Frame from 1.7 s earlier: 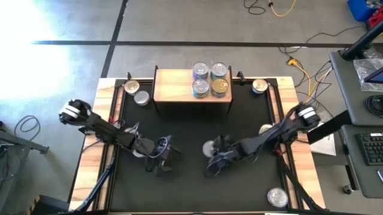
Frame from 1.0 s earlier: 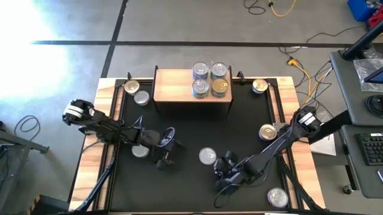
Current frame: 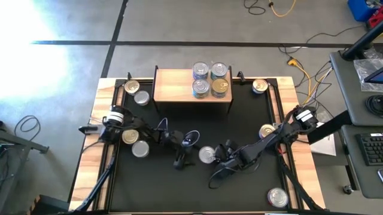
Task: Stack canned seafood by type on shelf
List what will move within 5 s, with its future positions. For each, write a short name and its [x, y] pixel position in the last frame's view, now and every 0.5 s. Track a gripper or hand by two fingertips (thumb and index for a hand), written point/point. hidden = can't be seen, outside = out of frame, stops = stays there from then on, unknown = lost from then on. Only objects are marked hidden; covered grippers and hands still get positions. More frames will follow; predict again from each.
short red can with silver lid: [207, 155] [208, 149] [208, 146] [206, 146] [206, 146] [207, 146] [206, 146] [199, 145] [190, 143] [178, 145] [174, 140]
left gripper: [200, 149]/[195, 164] [200, 142]/[196, 157] [202, 139]/[198, 153] [204, 138]/[201, 153] [206, 138]/[203, 153] [206, 139]/[203, 154] [206, 139]/[202, 154] [198, 137]/[196, 153] [189, 136]/[187, 153] [176, 137]/[174, 154] [174, 132]/[171, 149]
right gripper: [210, 149]/[208, 163] [211, 142]/[208, 157] [210, 140]/[208, 154] [208, 139]/[206, 154] [207, 139]/[206, 153] [209, 140]/[207, 155] [209, 139]/[206, 155] [210, 142]/[207, 158] [209, 145]/[204, 160] [202, 154]/[194, 163] [199, 146]/[192, 155]

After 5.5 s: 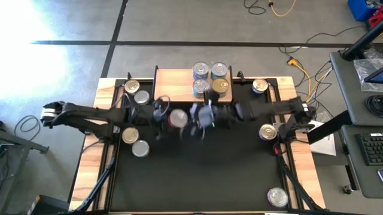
short red can with silver lid: [178, 119] [177, 90] [178, 89] [179, 90] [180, 90] [180, 90] [180, 89] [182, 86] [183, 82] [185, 78] [186, 76]
left gripper: [177, 112]/[175, 128] [178, 83]/[177, 98] [181, 83]/[180, 97] [183, 83]/[180, 97] [180, 82]/[177, 96] [175, 83]/[175, 97] [179, 83]/[178, 96] [182, 80]/[181, 93] [184, 76]/[186, 89] [186, 72]/[190, 84] [187, 70]/[191, 82]
right gripper: [191, 109]/[190, 124] [185, 84]/[184, 93] [180, 84]/[180, 92] [175, 84]/[175, 95] [174, 84]/[174, 95] [172, 84]/[175, 95] [186, 83]/[186, 91] [195, 85]/[194, 92] [202, 87]/[200, 97] [208, 90]/[206, 102] [209, 91]/[207, 103]

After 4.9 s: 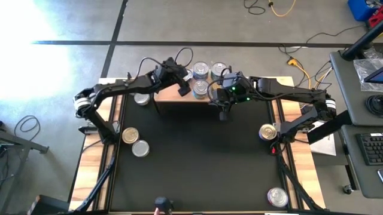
red can with silver pull-tab lid: [277, 197] [277, 197] [277, 197] [277, 197] [277, 197] [277, 197] hidden hidden hidden [197, 173] [197, 176]
left gripper: [187, 70]/[191, 82] [186, 69]/[189, 82] [184, 68]/[187, 82] [182, 69]/[184, 82] [175, 98]/[173, 114] [164, 143]/[158, 159] [162, 166]/[154, 180] [168, 175]/[158, 192] [172, 172]/[164, 188] [175, 168]/[171, 183] [178, 167]/[176, 181]
right gripper: [209, 91]/[207, 103] [209, 91]/[207, 103] [209, 91]/[207, 103] [214, 100]/[212, 112] [223, 122]/[220, 134] [247, 162]/[247, 175] [253, 184]/[255, 198] [235, 179]/[231, 195] [219, 174]/[217, 189] [203, 168]/[203, 183] [199, 168]/[198, 183]
hand on the left: [162, 214]/[157, 208] [156, 213]/[153, 202] [152, 212]/[150, 197] outside outside outside outside outside outside outside outside

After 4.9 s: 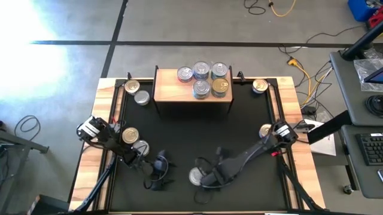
red can with silver pull-tab lid: [197, 176] [197, 176] hidden hidden [203, 161] [199, 164] stops
left gripper: [178, 167]/[175, 181] [183, 168]/[181, 182] [180, 169]/[177, 183] [184, 164]/[183, 178] [188, 160]/[189, 173] [187, 149]/[189, 165] [185, 145]/[187, 161] [184, 149]/[187, 163] [183, 158]/[184, 173] [189, 157]/[184, 171] [195, 156]/[190, 170]
right gripper: [199, 168]/[198, 183] [196, 168]/[194, 184] [193, 165]/[193, 181] [197, 160]/[196, 176] [201, 155]/[200, 171] [201, 156]/[197, 171] [201, 158]/[195, 173] [201, 158]/[196, 172] [202, 158]/[196, 172] [204, 160]/[199, 172] [204, 161]/[199, 173]

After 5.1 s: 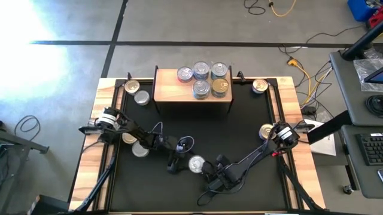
red can with silver pull-tab lid: [197, 164] [197, 167] [199, 168] [201, 169] [191, 145] [180, 102] [179, 74] [181, 66] [180, 69] stops
left gripper: [196, 156]/[191, 170] [200, 160]/[193, 174] [202, 161]/[196, 176] [203, 161]/[198, 177] [190, 137]/[188, 155] [177, 93]/[178, 112] [175, 67]/[181, 83] [178, 60]/[183, 74] [178, 64]/[183, 76] stops
right gripper: [204, 161]/[199, 173] [206, 163]/[200, 176] [208, 165]/[202, 179] [209, 167]/[202, 180] [205, 150]/[200, 163] [193, 124]/[190, 137] [184, 92]/[183, 103] [183, 69]/[181, 78] stops
hand on the left: outside outside outside outside outside outside outside [153, 210]/[149, 198] [155, 212]/[150, 203] stops

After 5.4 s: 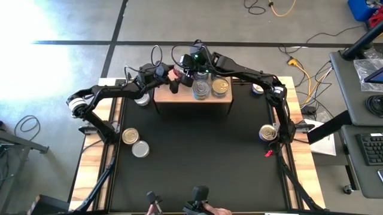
can with gold lid: [130, 136] [130, 136] [130, 136] [130, 136] [130, 136] [130, 136] [130, 136] hidden [160, 134] stops
can with plain grey lid: [141, 149] [141, 149] [141, 149] [141, 149] [141, 149] [141, 149] [141, 149] [141, 149] [155, 152] [165, 155] [166, 155]
left gripper: [179, 66]/[184, 78] [180, 66]/[185, 79] [181, 67]/[186, 80] [179, 68]/[185, 82] [174, 69]/[181, 83] [169, 88]/[175, 102] [157, 117]/[160, 132] [141, 134]/[141, 152] [155, 137]/[156, 156] [161, 147]/[163, 169] [158, 153]/[163, 177]
right gripper: [182, 67]/[181, 79] [183, 67]/[182, 79] [183, 67]/[183, 79] [184, 67]/[184, 79] [184, 67]/[184, 79] [182, 68]/[183, 79] [182, 79]/[182, 90] [184, 103]/[183, 118] [192, 131]/[191, 151] [194, 144]/[194, 164] [193, 145]/[193, 165]
hand on the right: [202, 213]/[204, 204] [204, 214]/[206, 205] [206, 214]/[208, 205] [208, 214]/[212, 208] [207, 214]/[210, 207] outside outside outside outside outside outside

